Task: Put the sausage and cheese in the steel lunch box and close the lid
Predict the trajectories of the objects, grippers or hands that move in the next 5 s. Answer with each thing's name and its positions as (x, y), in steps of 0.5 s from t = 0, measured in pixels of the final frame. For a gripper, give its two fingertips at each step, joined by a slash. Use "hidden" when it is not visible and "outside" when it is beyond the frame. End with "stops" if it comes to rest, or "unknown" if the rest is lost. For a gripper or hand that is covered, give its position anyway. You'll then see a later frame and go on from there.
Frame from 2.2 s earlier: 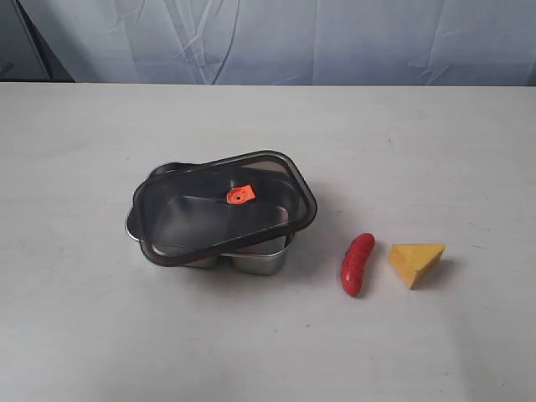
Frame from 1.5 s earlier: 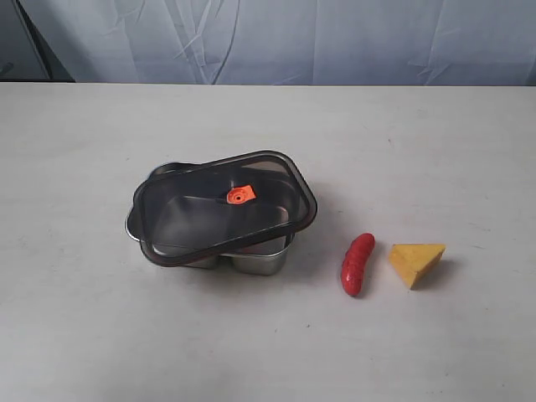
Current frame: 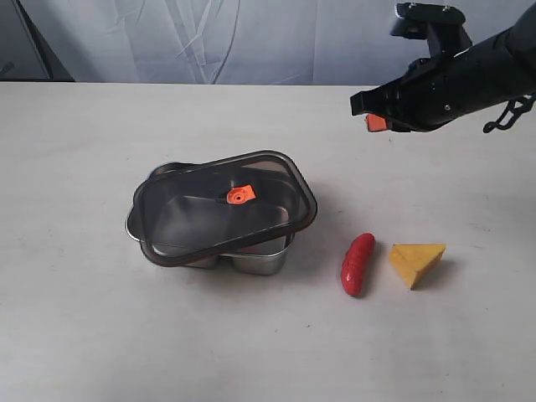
translucent lid with orange valve: (224, 208) (224, 208) (224, 208) (224, 208) (224, 209) (225, 211) (232, 213) (229, 211) (233, 172) (293, 119) (366, 64)
robot's right gripper: (368, 124)/(368, 124) (365, 119)/(365, 119) (327, 159)/(327, 159) (311, 183)/(334, 215) (284, 205)/(293, 216) (293, 205)/(302, 216) (296, 207)/(311, 223) (311, 201)/(314, 205) (311, 152)/(313, 156) (312, 94)/(313, 97) (424, 46)/(429, 45)

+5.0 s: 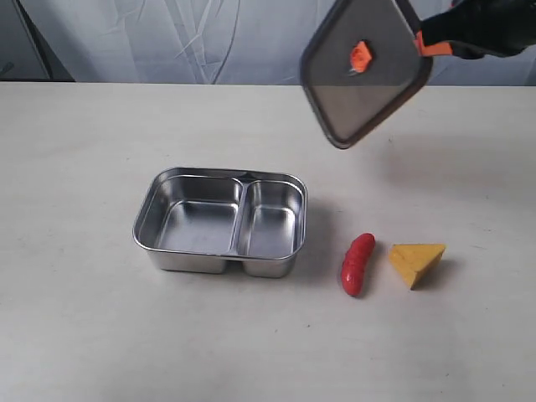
translucent lid with orange valve: (366, 64) (440, 112) (459, 182) (462, 201) stops
red sausage: (357, 264) (357, 264) (357, 264) (357, 264) (356, 263) (353, 256) (308, 231) (206, 198) (178, 223) (170, 227) (170, 227)
robot's right gripper: (424, 46)/(429, 45) (496, 100)/(501, 96) (404, 190)/(407, 187) (356, 226)/(399, 219) (319, 269)/(366, 268) (329, 271)/(356, 270) (291, 195)/(317, 194) (192, 214)/(215, 205) (174, 223)/(219, 209) (290, 196)/(290, 196) (416, 237)/(417, 237)

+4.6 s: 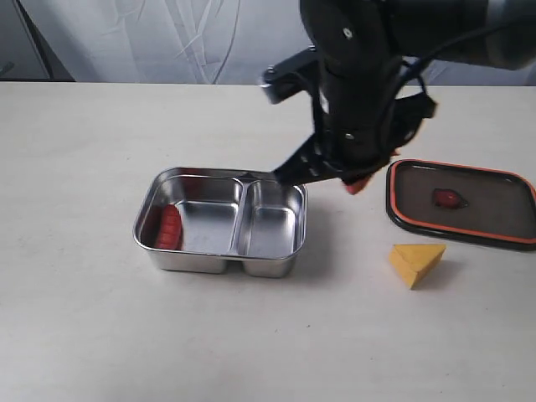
yellow cheese wedge: (415, 262) (415, 262) (415, 262) (420, 262) (429, 263) (429, 271) (424, 283) (424, 286) (432, 285) (411, 261) (339, 208)
robot's right gripper: (346, 187)/(347, 187) (407, 235)/(408, 235) (394, 259)/(435, 219) (398, 284)/(428, 240) (404, 282)/(431, 242) (397, 262)/(405, 256) (433, 260)/(433, 260) (400, 259)/(460, 260) (405, 295)/(459, 296) (391, 274)/(439, 265) (303, 200)/(345, 191)

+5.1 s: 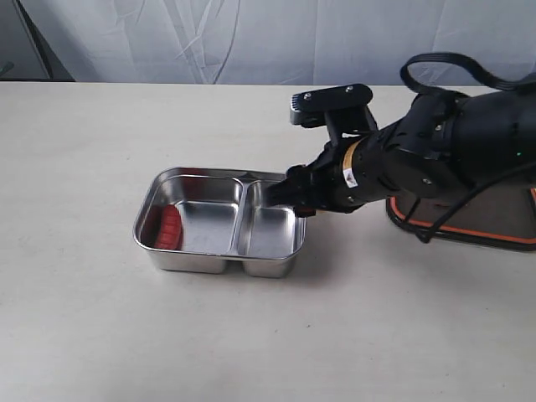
translucent lid with orange valve: (463, 203) (463, 203) (463, 203) (463, 203) (463, 203) (463, 203) (464, 203) (466, 201) (469, 200) (454, 173) (413, 152)
yellow cheese wedge: (322, 197) (293, 189) (277, 188) (281, 199) (280, 217) (279, 232) stops
robot's right gripper: (290, 198)/(331, 187) (261, 208)/(298, 194) (260, 217)/(296, 202) (255, 213)/(292, 199) (256, 219)/(301, 201) (291, 199)/(333, 182) (382, 214)/(415, 205) (386, 219)/(396, 216) (392, 187)/(396, 186) (373, 148)/(377, 148) (360, 119)/(363, 119)

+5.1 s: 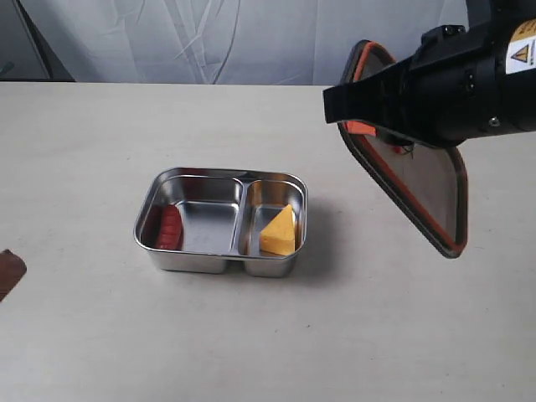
translucent lid with orange valve: (404, 149) (280, 147) (177, 154) (127, 133) (112, 128) (98, 123) (70, 93) hidden (8, 0) (56, 27) (123, 90)
robot's left gripper: outside (5, 267)/outside outside outside outside outside/(12, 148) outside outside outside outside (47, 106)/(62, 111)
robot's right gripper: (351, 117)/(354, 117) (254, 88)/(258, 89) (114, 117)/(118, 117) (40, 3)/(46, 6) outside outside outside outside (202, 84)/(212, 86) (300, 160)/(301, 160) (312, 174)/(312, 174)

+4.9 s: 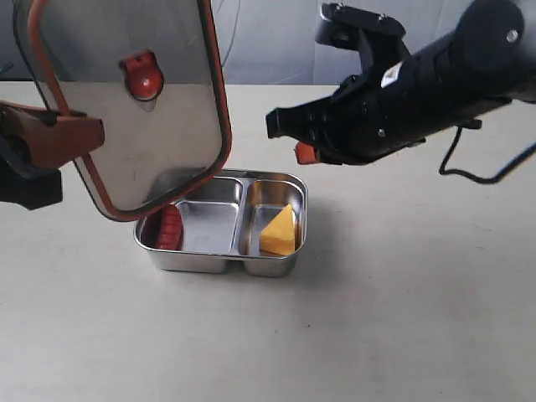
translucent lid with orange valve: (127, 90) (105, 90) (89, 87) (86, 114) (91, 125) (105, 116) (106, 123) (174, 118) (224, 105) (235, 119) (233, 117)
robot's left gripper: (48, 97)/(62, 100) (4, 92)/(22, 104) outside outside outside outside outside/(6, 140) (32, 147)/(58, 179) (25, 163)/(64, 199) (40, 107)/(61, 107) outside
robot's right gripper: (301, 155)/(301, 155) (300, 180)/(300, 180) (242, 139)/(242, 139) (196, 141)/(214, 183) (133, 109)/(156, 153) (129, 72)/(152, 117) (77, 105)/(91, 122) (153, 127)/(164, 137) (228, 133)/(236, 139) (281, 162)/(286, 168) (260, 138)/(265, 143)

